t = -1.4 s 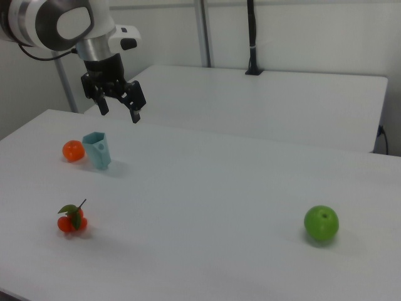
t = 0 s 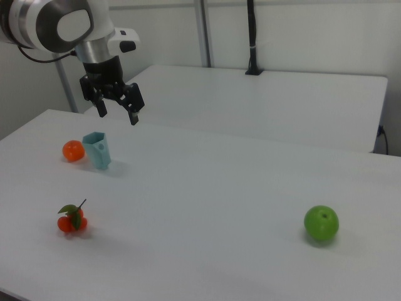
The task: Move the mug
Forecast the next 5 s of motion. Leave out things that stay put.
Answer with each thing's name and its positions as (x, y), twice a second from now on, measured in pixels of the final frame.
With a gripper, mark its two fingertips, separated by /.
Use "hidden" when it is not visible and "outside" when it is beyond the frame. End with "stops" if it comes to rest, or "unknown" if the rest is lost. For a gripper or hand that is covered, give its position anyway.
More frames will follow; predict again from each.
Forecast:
gripper: (134, 123)/(106, 116) (136, 124)/(103, 123) (126, 126)/(92, 131) (112, 135)/(89, 140) (115, 138)/(95, 144) (111, 145)/(96, 149) (113, 150)/(99, 154) (112, 154)/(99, 159) (109, 156)/(102, 158) stops

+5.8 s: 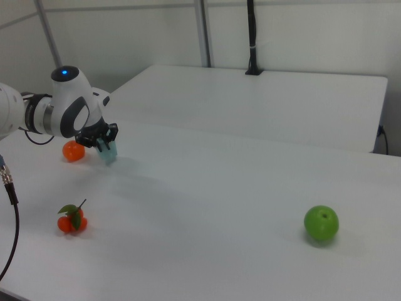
light blue mug: (103, 146) (102, 131) (107, 132) (117, 145) (127, 158) (141, 179) (155, 204) (159, 211) stops
gripper: (109, 148)/(102, 150) (108, 136)/(101, 138) (101, 120)/(93, 121) (106, 122)/(97, 122) (125, 153)/(116, 152) (135, 196)/(126, 195) (151, 216)/(143, 215) (153, 225)/(145, 224) (154, 232)/(136, 228) (150, 224)/(119, 217) (128, 156)/(99, 146)

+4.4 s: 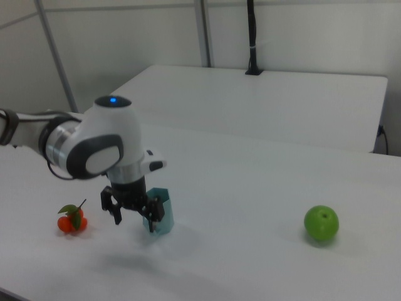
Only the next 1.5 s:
gripper: (152, 231)/(121, 224) (135, 165)/(105, 156) (105, 128)/(81, 117) (127, 111)/(101, 103)

